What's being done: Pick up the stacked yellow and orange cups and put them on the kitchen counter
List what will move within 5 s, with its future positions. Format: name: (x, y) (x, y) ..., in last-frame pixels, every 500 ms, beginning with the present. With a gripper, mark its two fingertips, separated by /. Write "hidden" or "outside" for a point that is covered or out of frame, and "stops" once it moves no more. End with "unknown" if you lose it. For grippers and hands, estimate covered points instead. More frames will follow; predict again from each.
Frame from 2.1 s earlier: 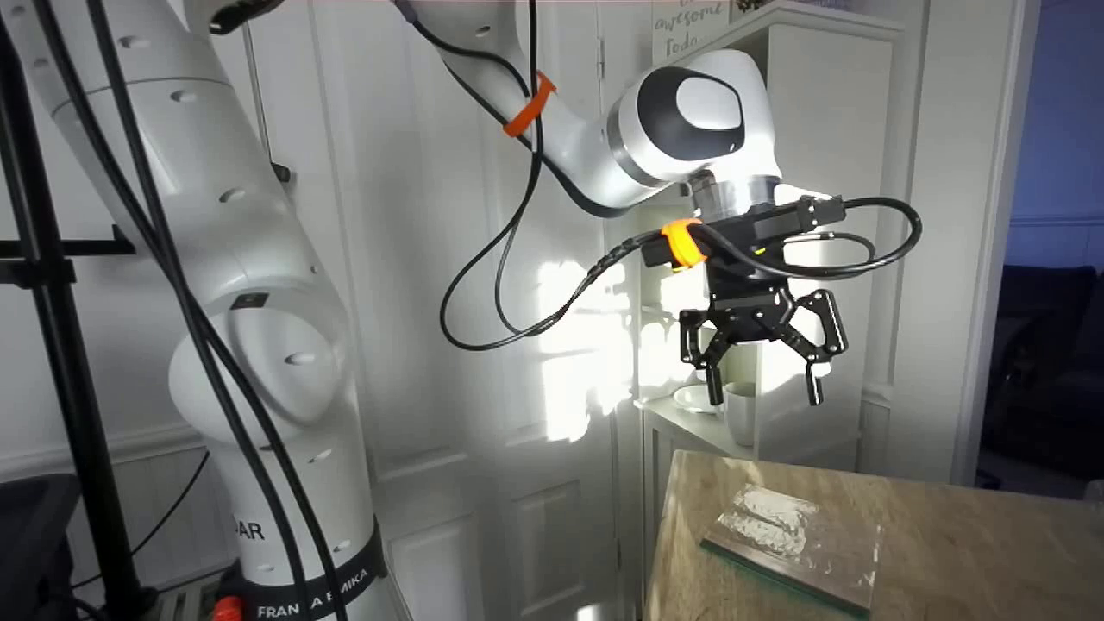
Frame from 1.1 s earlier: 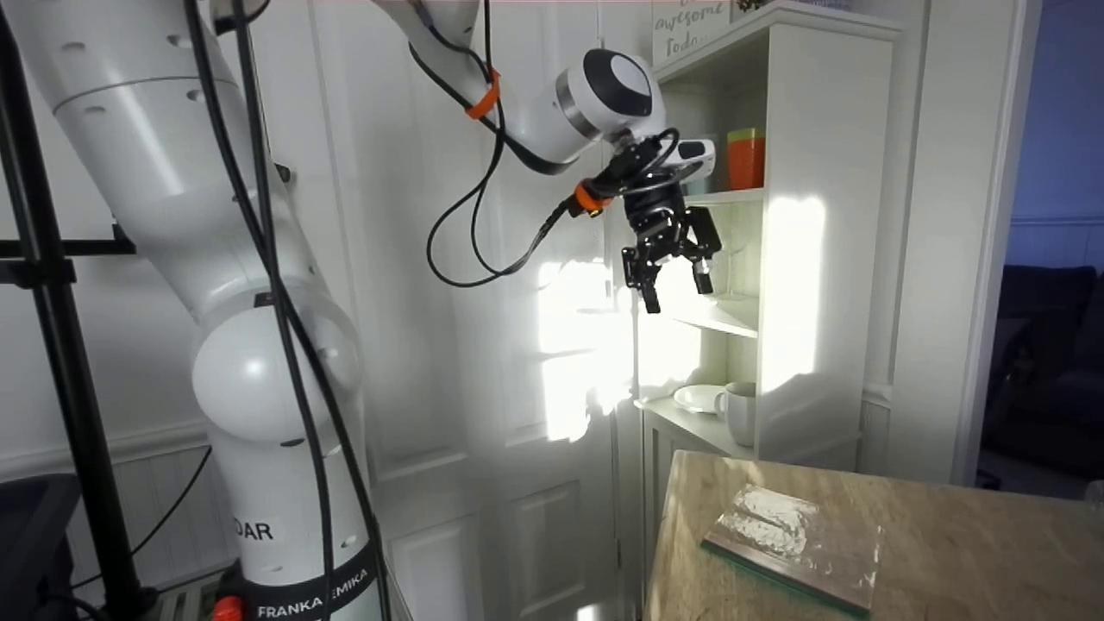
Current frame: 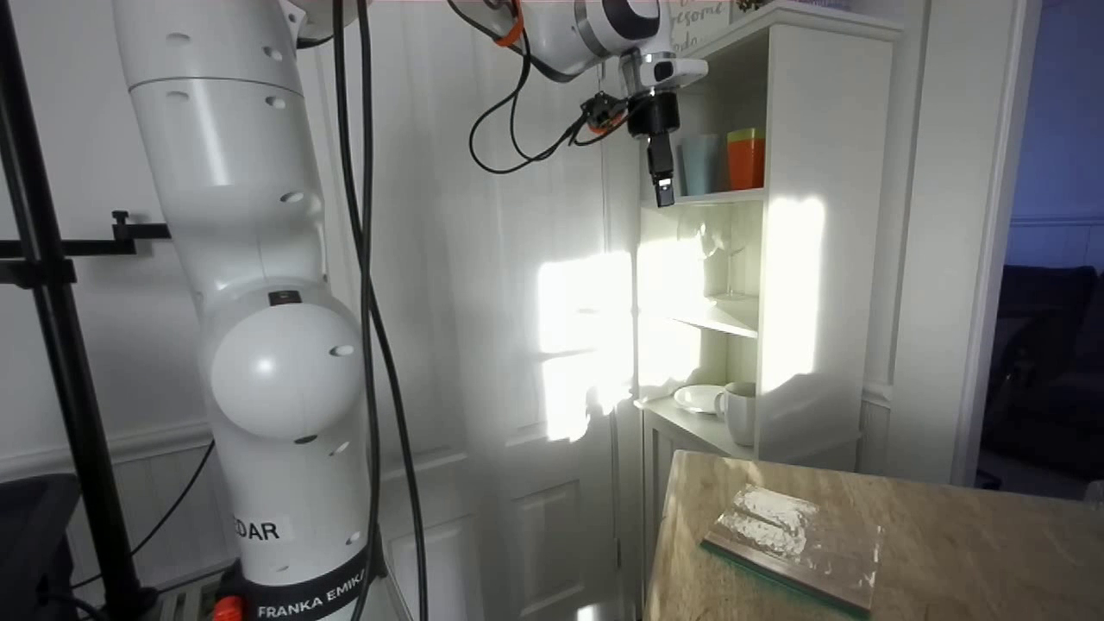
stacked yellow and orange cups: (747, 159) (747, 159) (747, 159) (747, 159) (747, 159) (747, 159) (747, 159) (744, 156) (739, 152) (723, 146) (678, 126)
gripper: (670, 205)/(667, 206) (671, 204)/(670, 205) (670, 208)/(673, 205) (688, 193)/(697, 180) (700, 165)/(710, 146) (710, 155)/(721, 130) (722, 151)/(733, 124) (738, 160)/(750, 137) (746, 165)/(750, 156) (722, 152)/(723, 150) (662, 131)/(663, 130)

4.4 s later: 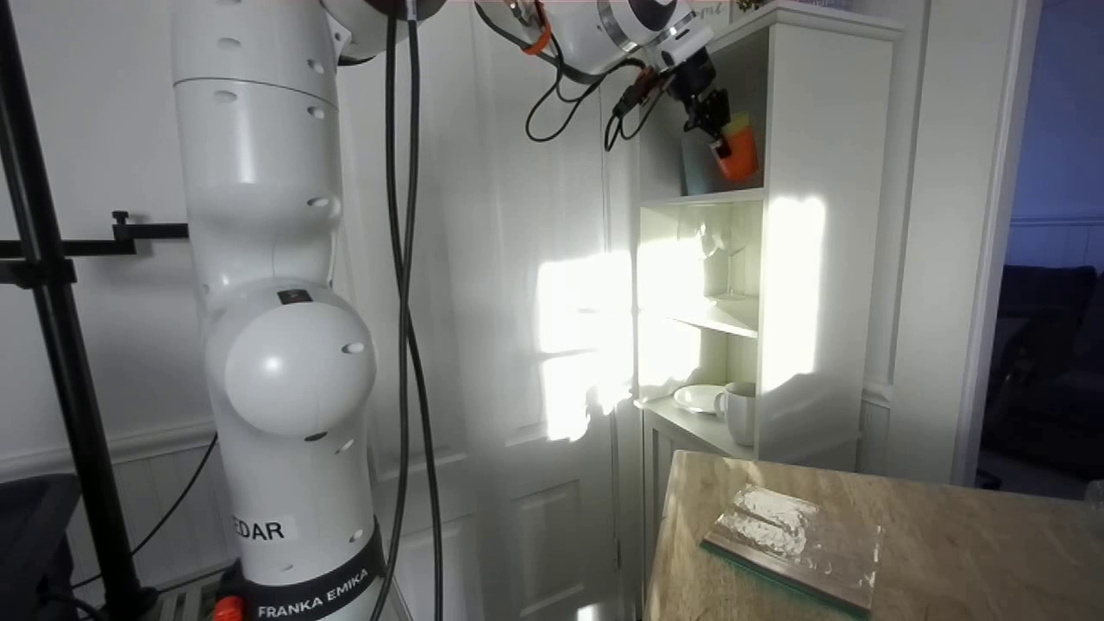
stacked yellow and orange cups: (735, 148) (679, 135) (688, 97) (791, 112) (885, 269) (951, 397) (966, 448) (966, 462) (966, 498) (958, 539) (960, 566)
gripper: (729, 154)/(731, 152) (672, 138)/(674, 136) (680, 93)/(681, 92) (788, 112)/(791, 111) (904, 276)/(907, 273) (930, 418)/(934, 415) (938, 451)/(943, 448) (937, 456)/(941, 453) (937, 506)/(941, 503) (929, 547)/(933, 544) (929, 575)/(933, 572)

